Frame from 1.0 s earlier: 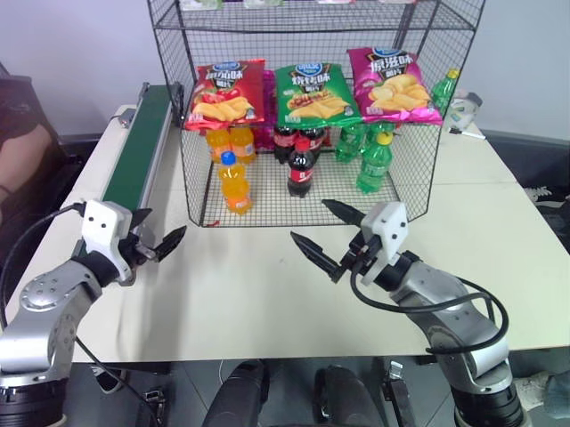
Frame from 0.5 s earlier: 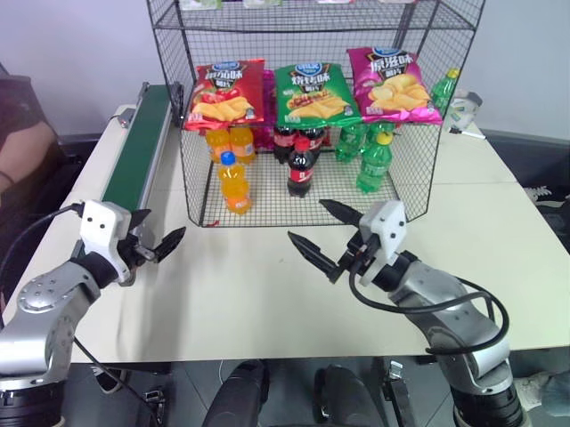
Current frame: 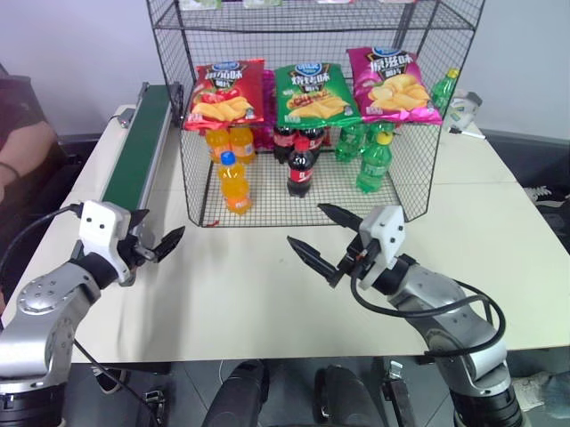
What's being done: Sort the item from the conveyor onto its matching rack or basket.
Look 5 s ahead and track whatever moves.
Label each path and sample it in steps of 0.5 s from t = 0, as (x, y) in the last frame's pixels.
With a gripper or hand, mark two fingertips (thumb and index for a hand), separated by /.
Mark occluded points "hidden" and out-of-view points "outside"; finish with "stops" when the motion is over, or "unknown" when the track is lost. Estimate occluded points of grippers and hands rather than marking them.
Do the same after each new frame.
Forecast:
orange soda bottle with blue cap: (234, 184) (234, 184) (231, 184) (222, 177) (97, 109) (120, 79) (130, 86) (124, 102) (115, 121) (104, 144) (92, 170)
left gripper: (149, 210)/(185, 226) (151, 210)/(186, 227) (151, 209)/(187, 226) (151, 209)/(186, 225) (141, 212)/(178, 224) (128, 214)/(167, 223) (110, 215)/(153, 219) (85, 217)/(131, 214) (74, 219)/(121, 213) (70, 221)/(117, 215) (61, 220)/(108, 213)
right gripper: (287, 236)/(317, 205) (286, 236)/(316, 205) (283, 237)/(313, 206) (281, 239)/(311, 206) (281, 239)/(311, 208) (281, 238)/(311, 207) (281, 238)/(310, 207) (280, 240)/(309, 207) (279, 240)/(307, 207) stops
human hand: outside (61, 184)/(62, 199) (144, 166)/(151, 171) (201, 139)/(219, 92) (74, 60)/(94, 63) (97, 43)/(113, 51) outside outside outside outside outside

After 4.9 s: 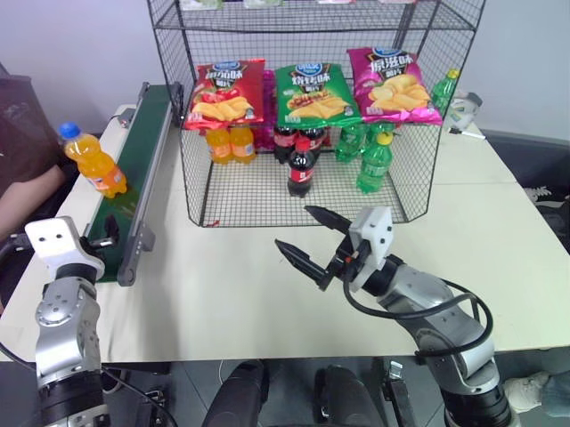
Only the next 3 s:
orange soda bottle with blue cap: (95, 165) (80, 193) (73, 213) (123, 182) (217, 189) (234, 185) (233, 188)
left gripper: (64, 221)/(110, 214) (51, 215)/(98, 206) (43, 208)/(87, 198) (92, 175)/(137, 169) (198, 181)/(232, 180) (219, 175)/(248, 174) (212, 173)/(250, 172)

